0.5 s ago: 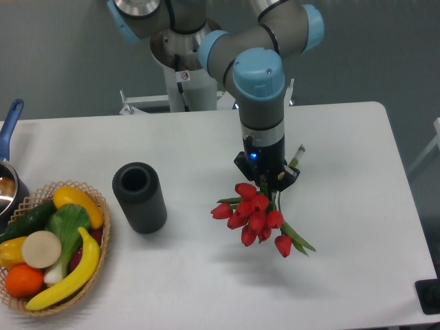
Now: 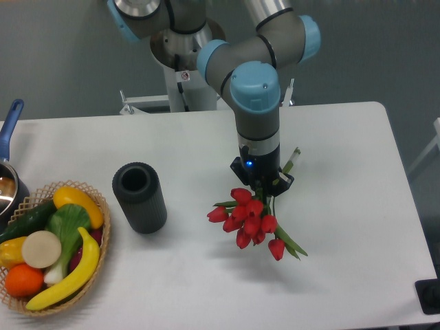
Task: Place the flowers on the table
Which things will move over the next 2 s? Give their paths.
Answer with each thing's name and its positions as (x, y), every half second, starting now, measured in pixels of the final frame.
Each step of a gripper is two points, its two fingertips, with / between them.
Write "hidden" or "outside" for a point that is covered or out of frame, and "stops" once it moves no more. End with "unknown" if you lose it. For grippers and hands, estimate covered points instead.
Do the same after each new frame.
bunch of red tulips: (256, 214) (245, 223) (239, 225) (235, 227) (235, 227)
black two-finger gripper: (256, 192)/(268, 197) (247, 203)/(259, 208) (240, 201)/(268, 214) (242, 199)/(279, 215) (254, 196)/(291, 211)

